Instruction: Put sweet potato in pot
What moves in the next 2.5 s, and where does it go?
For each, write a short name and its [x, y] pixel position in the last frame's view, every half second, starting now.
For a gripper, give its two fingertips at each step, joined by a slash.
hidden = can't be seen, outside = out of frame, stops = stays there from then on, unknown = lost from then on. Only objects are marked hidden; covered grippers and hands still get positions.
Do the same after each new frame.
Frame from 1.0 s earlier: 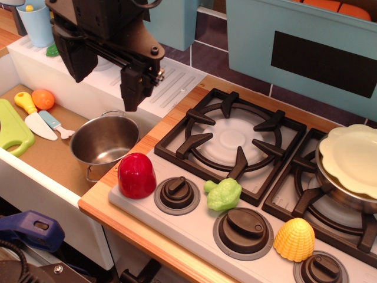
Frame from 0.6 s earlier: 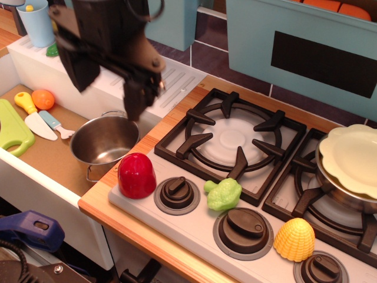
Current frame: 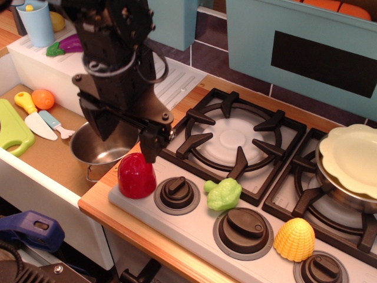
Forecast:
red toy sweet potato: [137, 176] [137, 176] [140, 177] [132, 172] [94, 135] [90, 111]
black robot gripper: [104, 140]/[150, 163] [112, 163]/[156, 182] [120, 177]/[161, 194] [113, 173]/[147, 190] [78, 132]/[109, 150] [75, 110]/[99, 127]

